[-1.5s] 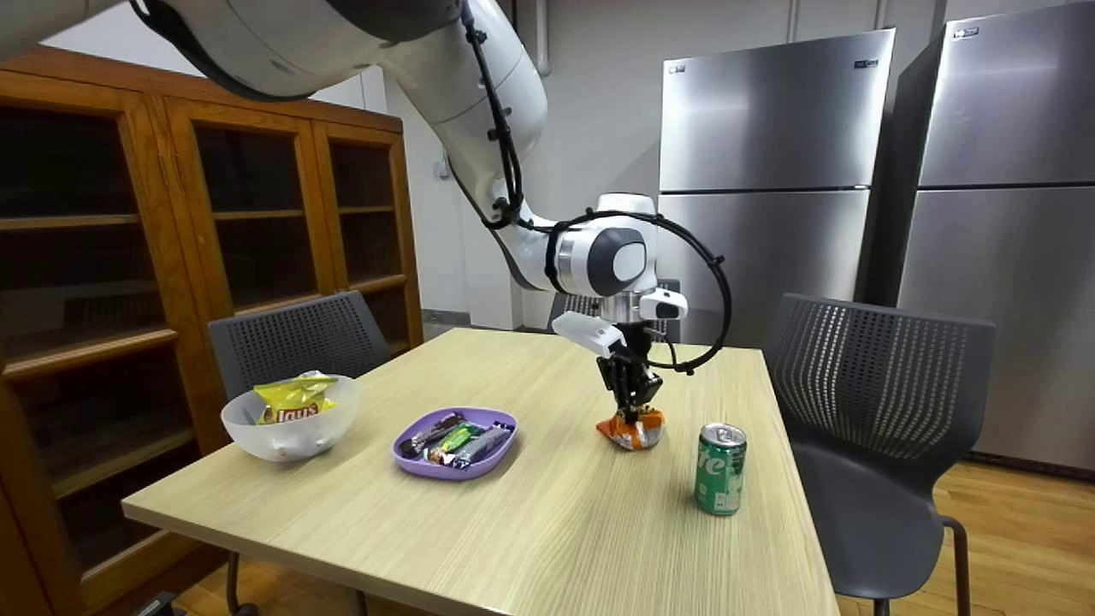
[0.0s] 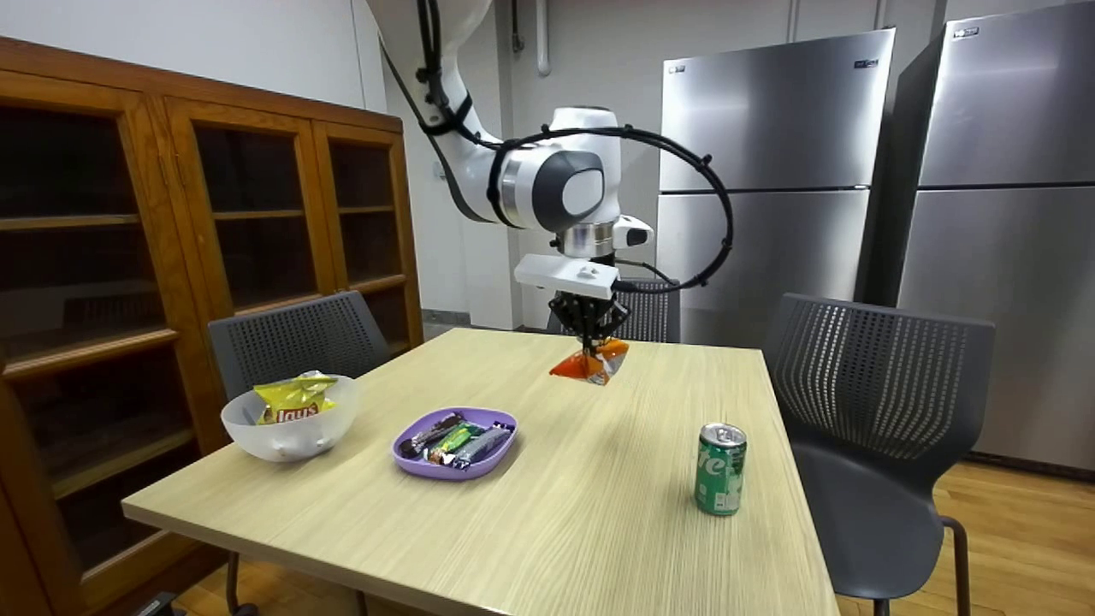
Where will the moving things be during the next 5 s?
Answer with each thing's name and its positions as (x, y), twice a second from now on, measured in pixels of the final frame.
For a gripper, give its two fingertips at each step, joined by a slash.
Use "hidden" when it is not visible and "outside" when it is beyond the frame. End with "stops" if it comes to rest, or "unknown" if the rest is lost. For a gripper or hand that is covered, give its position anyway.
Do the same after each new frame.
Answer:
orange snack bag: (592, 361) (541, 357) (491, 353) (447, 347) (423, 336) (389, 323) (342, 325) (300, 339) (267, 346) (248, 363) (250, 385)
gripper: (592, 357)/(592, 357) (532, 350)/(531, 350) (486, 348)/(486, 348) (449, 344)/(449, 344) (429, 336)/(429, 336) (393, 315)/(393, 315) (341, 318)/(341, 318) (303, 332)/(302, 332) (271, 338)/(270, 338) (249, 355)/(248, 355) (253, 381)/(252, 381)

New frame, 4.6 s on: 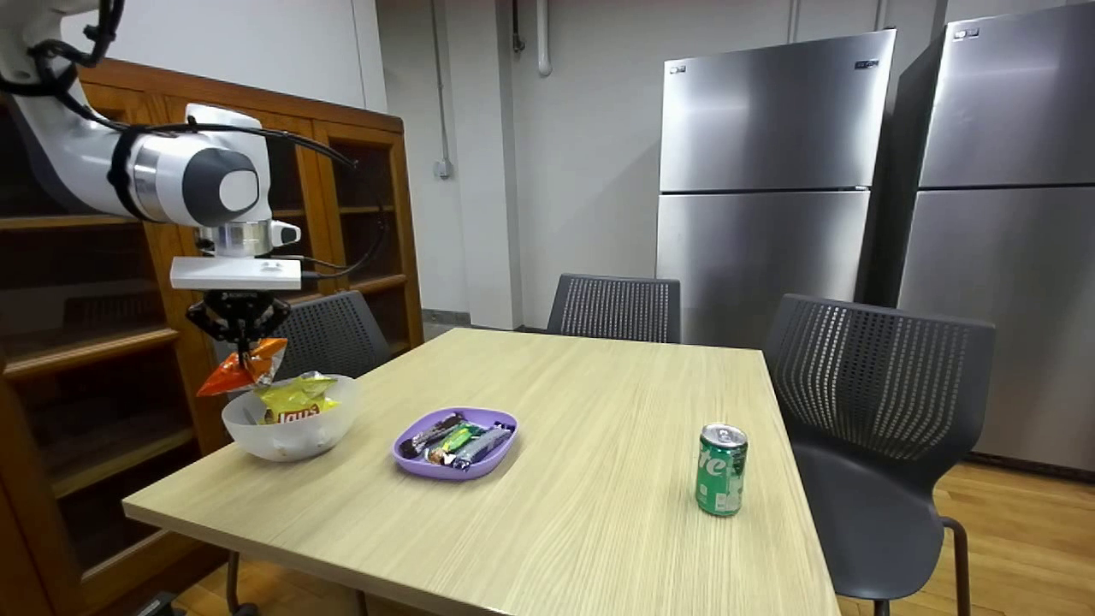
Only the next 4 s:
orange snack bag: (245, 368) (251, 389) (255, 388) (259, 386) stops
gripper: (248, 359)/(247, 359) (256, 384)/(255, 384) (269, 379)/(269, 379) (278, 378)/(274, 378) (293, 367)/(257, 371) (306, 348)/(246, 353) (324, 340)/(263, 344) (358, 344)/(298, 343) (371, 355)/(311, 351)

